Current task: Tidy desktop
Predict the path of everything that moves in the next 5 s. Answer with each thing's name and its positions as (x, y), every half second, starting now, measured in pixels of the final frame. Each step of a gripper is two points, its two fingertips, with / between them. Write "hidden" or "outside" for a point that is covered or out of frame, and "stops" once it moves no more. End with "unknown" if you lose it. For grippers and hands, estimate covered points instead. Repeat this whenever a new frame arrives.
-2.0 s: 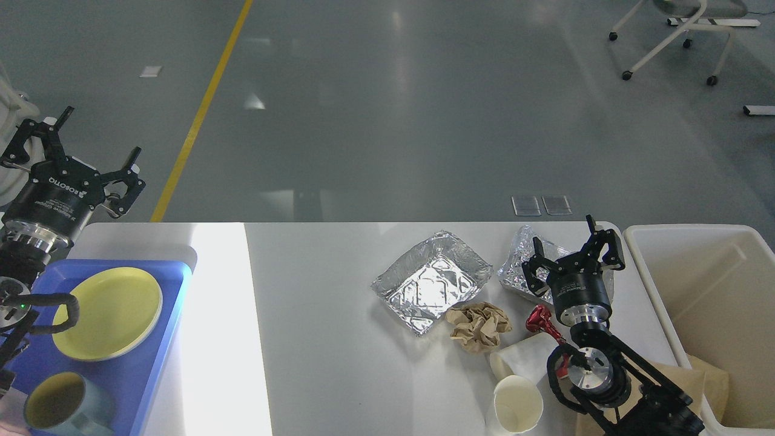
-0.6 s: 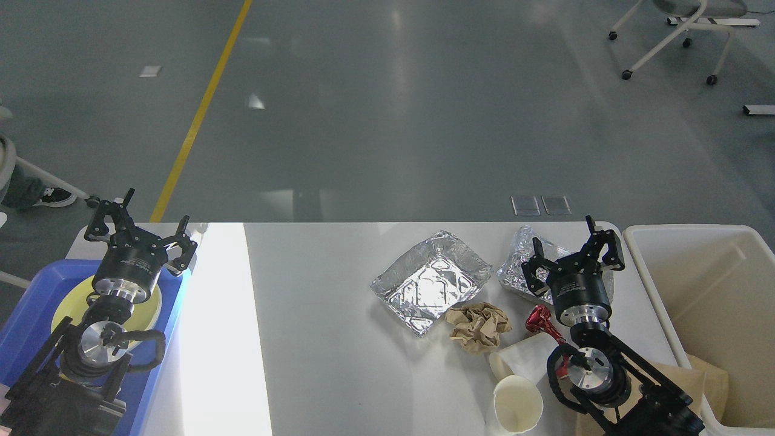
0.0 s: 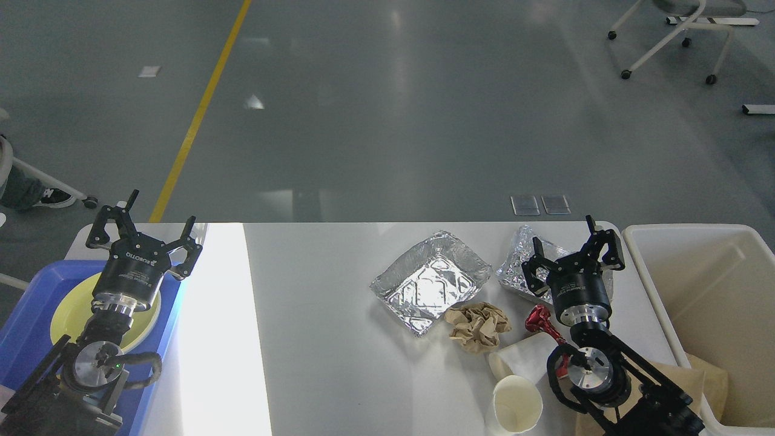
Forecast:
robot's right gripper: (589, 216)/(541, 236) (589, 216)/(541, 236) (589, 216)/(541, 236) (589, 216)/(541, 236) (589, 217)/(541, 236) (591, 197)/(541, 217) (591, 197)/(542, 217) (590, 187)/(542, 210) (616, 126)/(569, 160) (608, 109)/(586, 159) (559, 167)/(596, 194)

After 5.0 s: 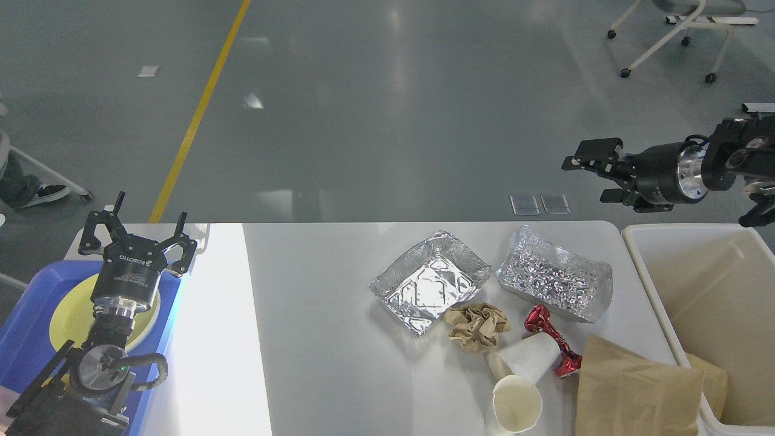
brown paper bag: (638, 395) (638, 395) (638, 395) (638, 395) (638, 395) (638, 395) (633, 395) (642, 399) (653, 393) (699, 343) (705, 322)
robot's right gripper: (557, 169)/(595, 196) (583, 225)/(653, 228) (589, 259)/(664, 262) (680, 327)/(752, 349) (654, 399)/(717, 416) (655, 407)/(715, 427) (662, 418)/(662, 418) (665, 423)/(665, 423) (676, 414)/(676, 414) (716, 332)/(716, 332) (730, 300)/(730, 300)

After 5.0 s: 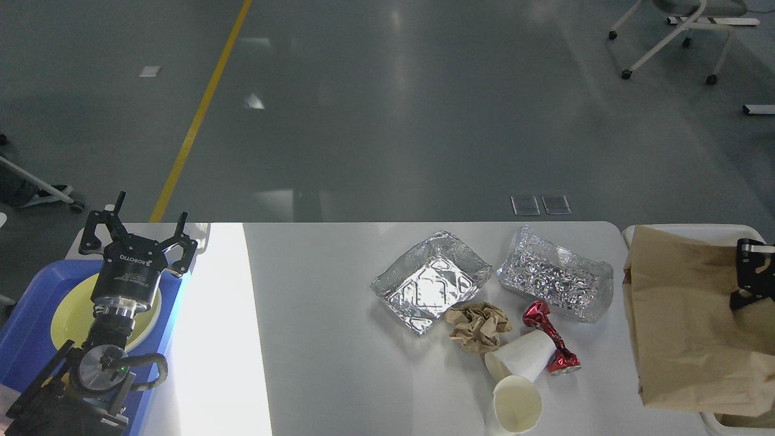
brown paper bag: (705, 322) (744, 296) (741, 333) (736, 357) (730, 356) (726, 363) (723, 377) stops
robot's right gripper: (730, 300)/(730, 300) outside outside (774, 365)/(774, 365) (749, 370)/(749, 370) (727, 351)/(774, 390) (736, 330)/outside (701, 266)/(765, 280) (612, 254)/(685, 255) (557, 252)/(630, 251) (567, 262)/(634, 268)

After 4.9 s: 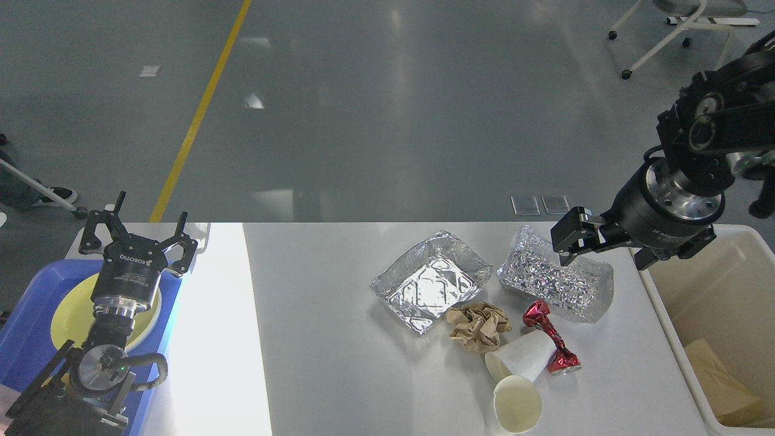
crinkled foil sheet: (555, 275) (555, 275) (555, 275) (555, 275) (561, 270) (572, 263) (609, 243) (645, 258) (697, 275) (731, 295) (725, 316)
robot's right gripper: (561, 260)/(630, 263) (594, 266)/(649, 282) (592, 283)/(637, 307) (578, 297)/(613, 323) (593, 315)/(593, 315) (596, 310)/(596, 310) (668, 272)/(668, 272) (712, 303)/(712, 303) outside outside (759, 373)/(759, 373)

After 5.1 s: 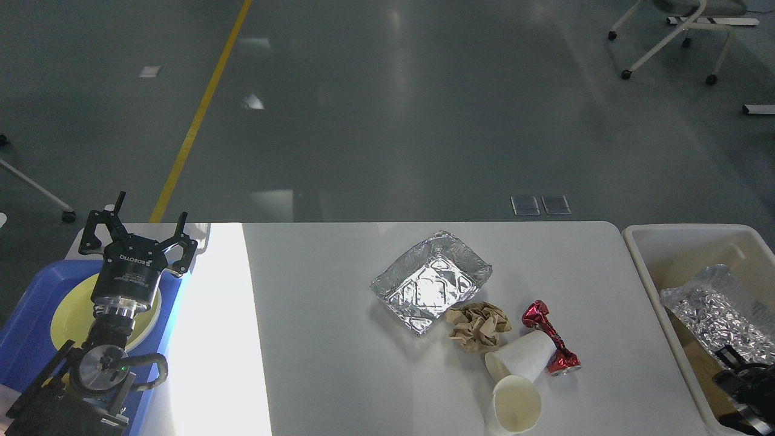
crinkled foil sheet: (721, 321) (701, 337) hidden hidden hidden hidden hidden hidden hidden hidden hidden
robot's right gripper: (754, 376)/(754, 376) (744, 353)/outside (723, 311)/(772, 346) (644, 238)/(702, 244) (537, 241)/(601, 239) (512, 251)/(584, 246) (499, 259)/(568, 266) (475, 251)/(525, 271) (454, 270)/(494, 293) (442, 253)/(484, 272) (356, 296)/(402, 282)

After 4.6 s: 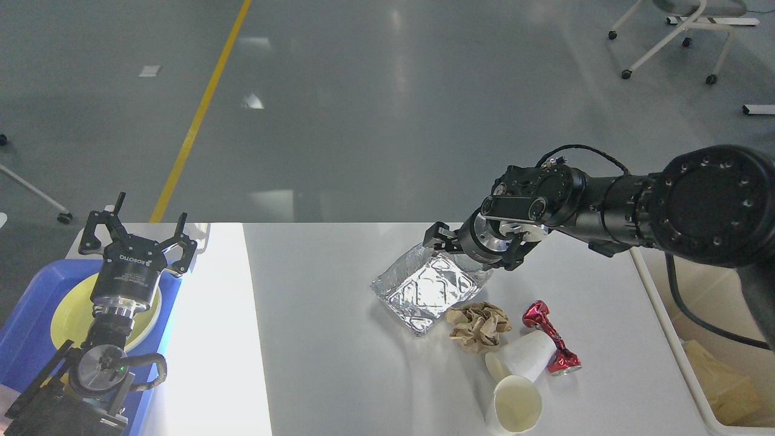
square foil tray: (431, 281) (431, 281) (431, 281) (431, 281) (431, 281) (431, 281) (431, 281) (431, 281) (431, 281) (429, 257) (453, 209)
robot's right gripper: (433, 253)/(479, 265) (353, 310)/(397, 289) (388, 288)/(438, 274) (506, 256)/(576, 242) (499, 255)/(568, 244) (392, 305)/(437, 282) (379, 325)/(418, 308) (380, 326)/(413, 309) (398, 322)/(398, 322) (391, 308)/(391, 308) (398, 227)/(398, 227)

